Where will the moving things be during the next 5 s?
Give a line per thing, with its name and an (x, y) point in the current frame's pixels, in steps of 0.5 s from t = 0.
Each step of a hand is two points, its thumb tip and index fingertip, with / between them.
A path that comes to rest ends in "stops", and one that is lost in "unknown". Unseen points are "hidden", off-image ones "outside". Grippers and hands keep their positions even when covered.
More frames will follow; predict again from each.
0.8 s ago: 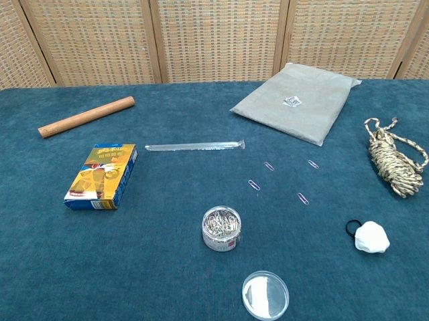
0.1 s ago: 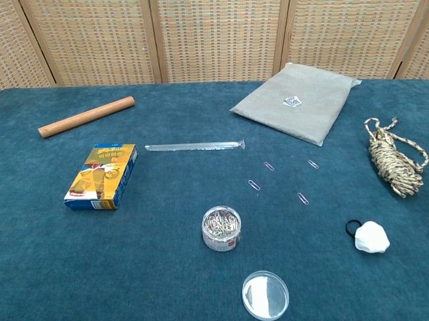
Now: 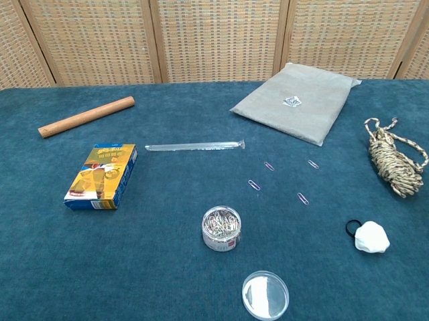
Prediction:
robot hand: outside (342, 123)/(323, 133) (334, 132)/(318, 142) (328, 143)/(316, 153) (321, 152)/(311, 162) (318, 160)/(305, 155) (313, 167)/(302, 156) (310, 171)/(302, 162) (309, 173)/(303, 165) (309, 175)/(307, 168) (307, 166)/(311, 161)

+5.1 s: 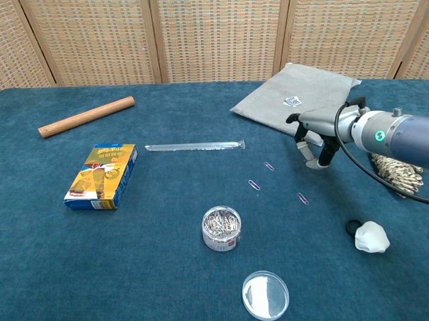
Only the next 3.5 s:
light pink paper clip: (310, 160) (278, 162) (233, 193) (220, 205) (217, 217) (219, 224) stops
robot hand: (307, 164)/(311, 159) (275, 166)/(280, 160) (229, 198)/(234, 192) (216, 209)/(220, 204) (213, 219)/(214, 212) (216, 215)/(214, 207) (302, 147)/(269, 112) outside

